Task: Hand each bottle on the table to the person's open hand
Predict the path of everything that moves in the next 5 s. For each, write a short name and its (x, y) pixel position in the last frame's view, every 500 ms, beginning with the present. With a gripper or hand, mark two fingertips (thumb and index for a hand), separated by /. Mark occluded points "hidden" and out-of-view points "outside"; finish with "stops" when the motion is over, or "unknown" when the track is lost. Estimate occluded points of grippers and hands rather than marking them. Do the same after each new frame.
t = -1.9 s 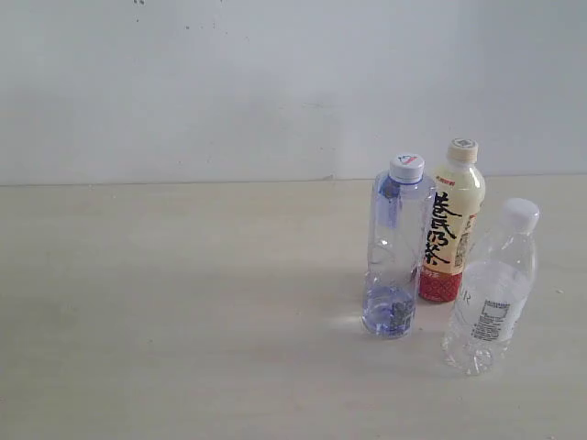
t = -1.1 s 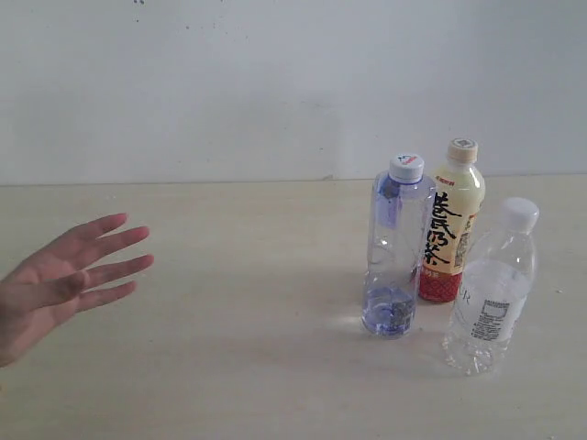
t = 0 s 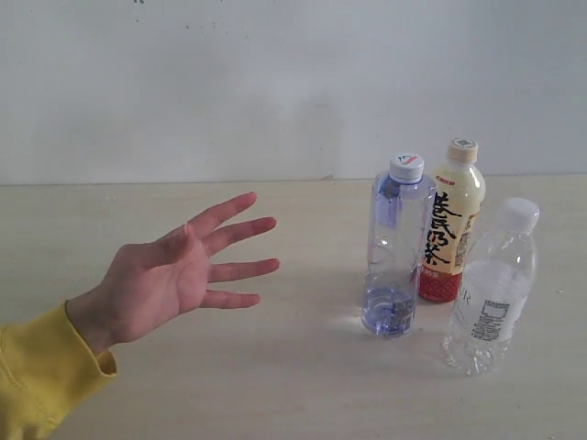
clear bottle with white label: (493, 289) (493, 289) (493, 289) (505, 313) (413, 309) (264, 280) hidden hidden hidden hidden hidden
person's hand with yellow sleeve: (188, 226)/(254, 195) (197, 230)/(264, 207) (199, 233)/(264, 207) (198, 239)/(264, 207) (214, 280)/(259, 228) (238, 336)/(252, 259) outside outside outside (108, 259)/(101, 170) (289, 302)/(281, 217)
robot's right gripper: outside (488, 182)/(566, 166) (468, 203)/(540, 187) (484, 201)/(519, 195) (334, 249)/(371, 230) (192, 179)/(231, 161) (204, 143)/(287, 116) (467, 55)/(554, 40) (385, 152)/(462, 128) (362, 174)/(432, 152) (362, 171)/(430, 152)

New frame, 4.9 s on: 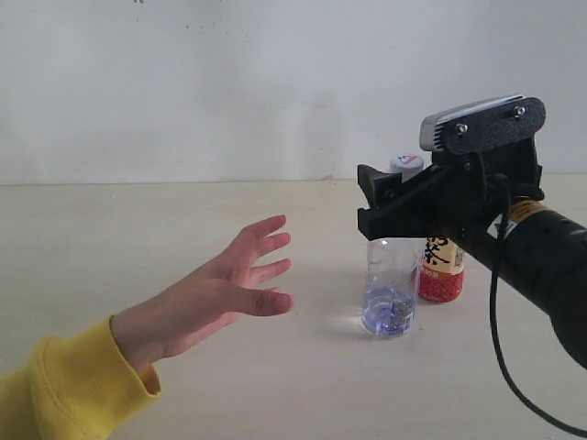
blue-tinted water bottle: (397, 247) (395, 247) (393, 245) (266, 242) hidden hidden hidden hidden hidden hidden hidden
cream and red milk tea bottle: (449, 224) (449, 224) (449, 224) (449, 224) (449, 224) (449, 224) (449, 224) (449, 224) (448, 216) (448, 206) (394, 203)
person's hand with yellow sleeve: (290, 302)/(283, 219) (283, 301)/(271, 208) (281, 302)/(271, 202) (245, 318)/(251, 218) outside outside (15, 292)/(58, 213) (222, 275)/(224, 192) (271, 282)/(267, 189) (269, 296)/(269, 190) (267, 289)/(275, 190)
robot's right gripper: (365, 175)/(434, 155) (367, 173)/(413, 160) (376, 166)/(409, 156) (197, 120)/(242, 103) (330, 40)/(426, 24) (480, 72)/(564, 59) (431, 117)/(503, 105) (431, 135)/(502, 124) (426, 155)/(493, 144) (442, 157)/(474, 151) (400, 108)/(431, 102)

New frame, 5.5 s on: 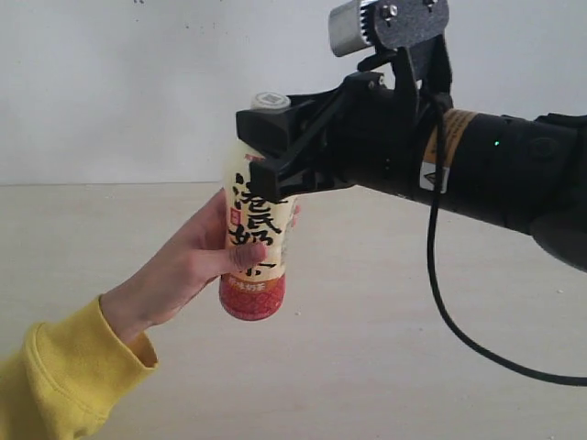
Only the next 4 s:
cream and red milk tea bottle: (260, 210) (232, 233) hidden hidden hidden hidden hidden hidden hidden
person's hand with yellow sleeve: (264, 251)/(286, 186) (238, 261)/(256, 210) outside outside outside outside outside outside outside
robot's right gripper: (240, 124)/(275, 110) (257, 100)/(327, 88) outside outside outside outside stops

